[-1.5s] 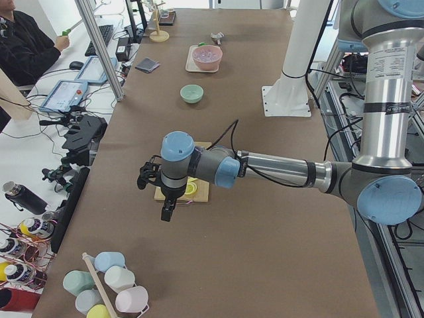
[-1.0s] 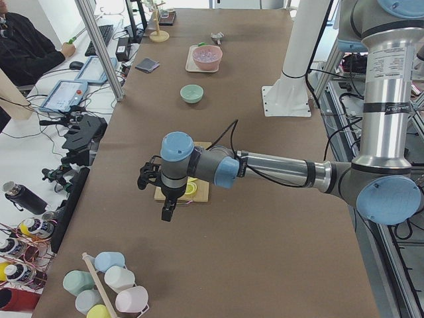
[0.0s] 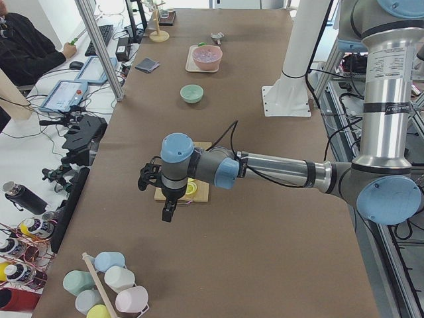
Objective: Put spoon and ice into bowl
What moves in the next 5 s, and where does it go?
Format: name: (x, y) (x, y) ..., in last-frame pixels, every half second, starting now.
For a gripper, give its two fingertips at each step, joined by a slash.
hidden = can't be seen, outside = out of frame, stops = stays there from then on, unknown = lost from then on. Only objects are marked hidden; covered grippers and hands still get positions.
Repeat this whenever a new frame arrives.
left gripper: (166, 221)/(168, 219) (162, 214)/(165, 212) (158, 208)/(161, 205) (155, 201)/(157, 198) (155, 186)/(158, 184) (156, 171)/(159, 168) (157, 156)/(160, 153) (164, 160)/(166, 157) (172, 166)/(174, 162) stops
right gripper: outside outside outside outside outside outside (203, 9)/(203, 8) (201, 14)/(201, 13) (198, 20)/(199, 18) (197, 22)/(198, 20) (196, 23)/(197, 21)

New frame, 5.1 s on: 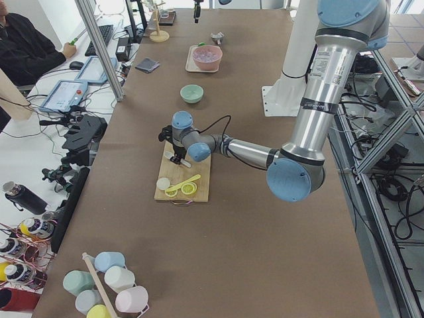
white spoon: (177, 158) (173, 139) (169, 121) (173, 111) (177, 101) (179, 97) (180, 97) (182, 96) (186, 96) (190, 95) (193, 93)
left gripper: (174, 164)/(176, 161) (172, 144)/(173, 142) (170, 125)/(171, 123) (174, 115)/(176, 113) (179, 104)/(180, 102) (181, 100)/(182, 98) (181, 100)/(183, 98) (183, 100)/(184, 98) (187, 99)/(188, 97) (191, 98)/(192, 96) (193, 96)/(195, 94)
right gripper: (196, 23)/(197, 21) (197, 28)/(197, 26) (198, 33)/(198, 31) (202, 43)/(202, 41) (205, 53)/(205, 51) (206, 59)/(207, 57) (207, 60)/(207, 58) (205, 58)/(206, 56) (202, 53)/(202, 52) (199, 48)/(199, 47) (196, 48)/(197, 47)

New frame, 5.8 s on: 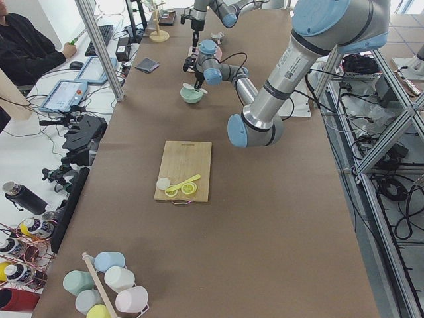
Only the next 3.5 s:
clear ice cube: (193, 52) (191, 64) (189, 75) hidden hidden hidden hidden hidden
left gripper: (196, 91)/(197, 89) (177, 103)/(179, 100) (158, 114)/(161, 111) (146, 122)/(148, 119) (139, 126)/(142, 123) (133, 131)/(136, 129) (133, 159)/(136, 156) (133, 184)/(136, 181)
right gripper: (193, 52)/(194, 51) (191, 64)/(192, 62) (189, 75)/(189, 73) (187, 73)/(187, 71) (185, 60)/(185, 58) (183, 47)/(184, 45) (191, 28)/(192, 26) (199, 11)/(199, 9)

